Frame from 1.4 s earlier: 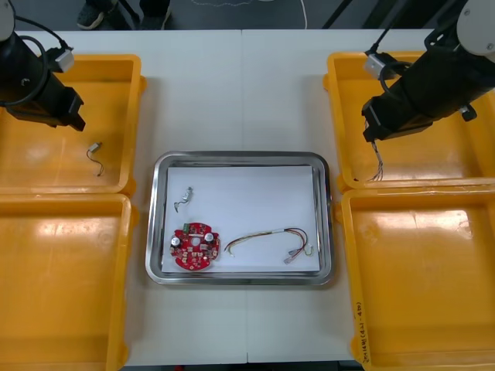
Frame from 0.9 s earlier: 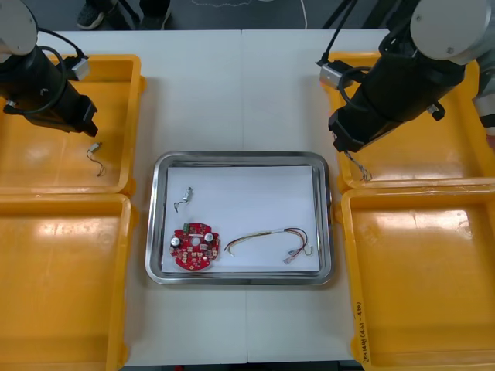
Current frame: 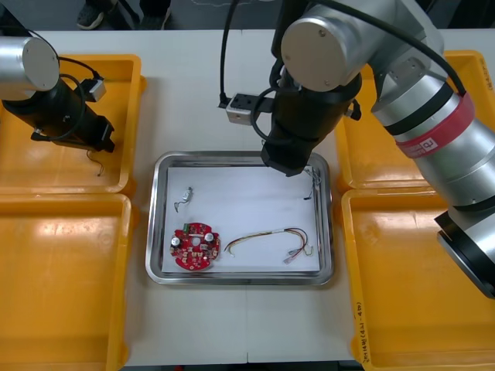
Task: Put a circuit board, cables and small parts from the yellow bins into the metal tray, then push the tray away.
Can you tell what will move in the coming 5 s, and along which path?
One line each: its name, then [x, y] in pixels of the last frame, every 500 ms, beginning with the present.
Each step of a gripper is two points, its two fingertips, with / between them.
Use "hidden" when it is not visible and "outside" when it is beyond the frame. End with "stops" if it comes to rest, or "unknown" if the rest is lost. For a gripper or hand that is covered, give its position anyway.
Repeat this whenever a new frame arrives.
thin grey wire bundle: [302, 173] [290, 183] [278, 192] [265, 202] stops
small motor with long lead: [95, 156] [94, 155] [94, 155] [93, 154] [74, 130] [55, 106] [91, 107] [139, 129] [182, 151] [202, 172] [210, 188]
robot's left gripper: [115, 149]/[95, 145] [112, 150]/[92, 145] [102, 148]/[97, 147] [97, 145]/[92, 144] [72, 126]/[67, 125] [59, 96]/[53, 95] [89, 99]/[83, 100] [132, 124]/[126, 125] [185, 144]/[178, 145] [199, 167]/[193, 167] [208, 182]/[202, 182]
robot's right gripper: [277, 165]/[277, 165] [253, 186]/[253, 186] [247, 199]/[247, 199] [247, 209]/[249, 189] [249, 209]/[252, 187] [269, 189]/[274, 167] [309, 177]/[319, 156] [355, 185]/[370, 167] [385, 201]/[405, 190] [419, 216]/[444, 212] [438, 237]/[464, 237]

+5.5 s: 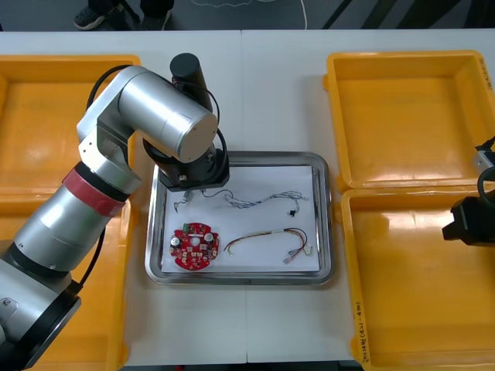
robot's left gripper: [210, 186]/[204, 186] [220, 187]/[196, 188] [215, 178]/[189, 178] [192, 138]/[165, 140] [124, 117]/[96, 120] [71, 119]/[42, 117] [44, 154]/[15, 155] [22, 188]/outside [5, 215]/outside [6, 232]/outside [6, 235]/outside
robot's right gripper: [441, 237]/[467, 239] [442, 235]/[469, 237] [442, 235]/[469, 237] [442, 235]/[469, 238] [442, 236]/[468, 238] [440, 237]/[466, 239] [439, 237]/[465, 239] [428, 240]/[453, 240] [378, 244]/[397, 229] [331, 251]/[342, 227] [291, 268]/[294, 240]

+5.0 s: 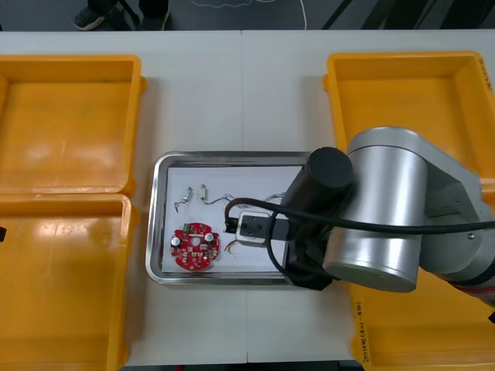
thin grey wire bundle: [265, 201] [265, 201] [265, 201] [265, 201] [265, 199] [265, 196] [265, 193] [263, 176] [265, 152] [267, 132] [269, 116]
small motor with long lead: [211, 196] [211, 196] [211, 196] [211, 196] [211, 195] [211, 192] [211, 189] [211, 174] [213, 152] [215, 130] [217, 114]
metal tray with white liner: [240, 218] [240, 218] [240, 218] [240, 218] [240, 216] [239, 213] [239, 209] [240, 192] [242, 166] [243, 143] [246, 126]
red circuit board: [195, 247] [195, 247] [195, 247] [195, 247] [195, 245] [194, 241] [194, 238] [196, 222] [198, 196] [199, 172] [201, 154]
multicoloured cable harness: [273, 241] hidden hidden [273, 241] [273, 239] [273, 236] [272, 233] [273, 214] [274, 188] [274, 165] [274, 148]
small motor with short lead: [184, 198] [184, 198] [184, 198] [184, 198] [184, 196] [184, 193] [184, 191] [184, 176] [187, 152] [190, 130] [193, 113]
robot's right gripper: [291, 268]/[294, 240] [257, 283]/[258, 255] [248, 297]/[248, 269] [244, 303]/[243, 276] [243, 299]/[243, 273] [241, 288]/[242, 278] [241, 280]/[241, 270] [243, 256]/[243, 248] [248, 227]/[247, 220] [249, 200]/[248, 194] [250, 182]/[250, 176]

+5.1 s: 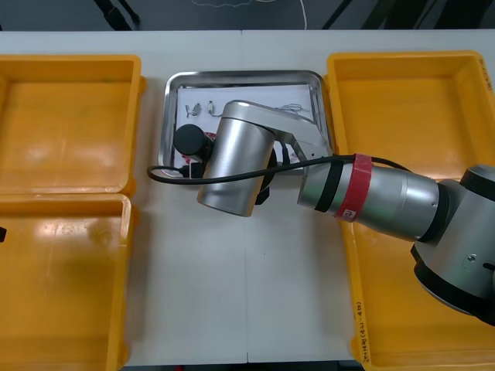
thin grey wire bundle: [269, 113] [269, 97] [262, 84] [258, 73] [262, 71] [263, 70] stops
small motor with long lead: [218, 111] [219, 94] [214, 83] [211, 74] [216, 72] [216, 70] stops
metal tray with white liner: [246, 123] [244, 106] [240, 92] [240, 81] [244, 79] stops
red circuit board: [202, 151] [201, 129] [198, 118] [198, 110] [203, 107] [204, 106] stops
multicoloured cable harness: [275, 145] [272, 128] hidden [268, 101] [272, 99] stops
small motor with short lead: [194, 110] [195, 92] [189, 81] [187, 73] [192, 71] stops
robot's right gripper: [250, 178]/[250, 172] [247, 158]/[247, 153] [244, 140]/[243, 134] [244, 126]/[243, 121] [249, 124]/[249, 120] [249, 128]/[248, 116] [254, 137]/[253, 113] [250, 142]/[250, 117] [274, 143]/[279, 115] [323, 167]/[335, 140] [380, 188]/[399, 167]

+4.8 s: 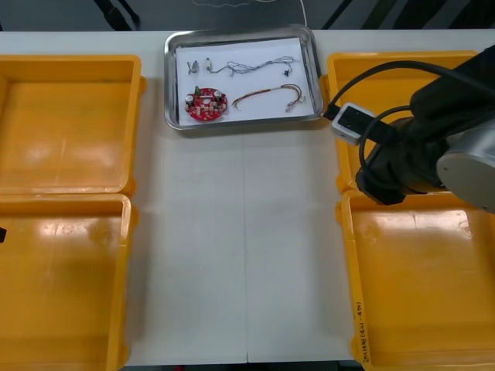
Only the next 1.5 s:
robot's right gripper: [356, 182]/[372, 158] [409, 198]/[431, 179] [443, 215]/[471, 205] [445, 226]/[474, 221]

